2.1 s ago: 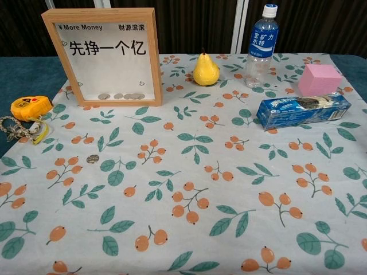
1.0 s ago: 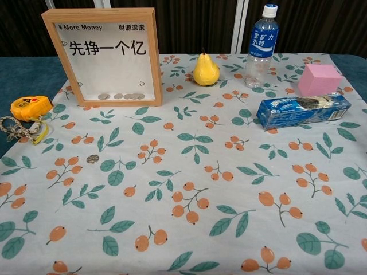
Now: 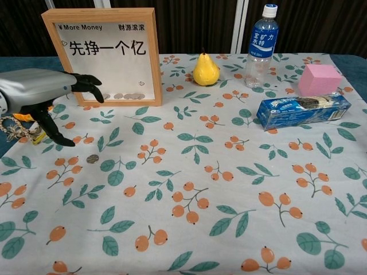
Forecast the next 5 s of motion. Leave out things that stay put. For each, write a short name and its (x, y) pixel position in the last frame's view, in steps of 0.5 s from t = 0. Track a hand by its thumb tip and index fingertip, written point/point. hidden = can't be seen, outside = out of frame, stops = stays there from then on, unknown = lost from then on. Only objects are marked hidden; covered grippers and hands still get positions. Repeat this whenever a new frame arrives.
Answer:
silver coin: (93, 159) (93, 159) (93, 159) (93, 159) (93, 158) (93, 158) (91, 156) (92, 155) (92, 153) (95, 151) (95, 141)
left robot hand: (73, 144)/(102, 101) (87, 155)/(110, 122) (88, 158)/(109, 127) (88, 162)/(108, 132) (90, 161)/(110, 131) (91, 161)/(110, 132) (93, 161)/(107, 139) (94, 159)/(99, 149) (94, 156)/(97, 151) (95, 152)/(97, 151) (95, 139)/(97, 141)

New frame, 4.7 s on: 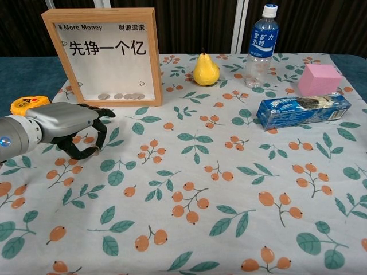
silver coin: (96, 151) (95, 134) (94, 107) (78, 18) hidden hidden (102, 0) (106, 2) (108, 5) (108, 6) (121, 68)
left robot hand: (95, 149)/(97, 151) (95, 132)/(97, 134) (94, 104)/(96, 106) outside outside outside outside (104, 1)/(108, 0) (106, 3)/(109, 1) stops

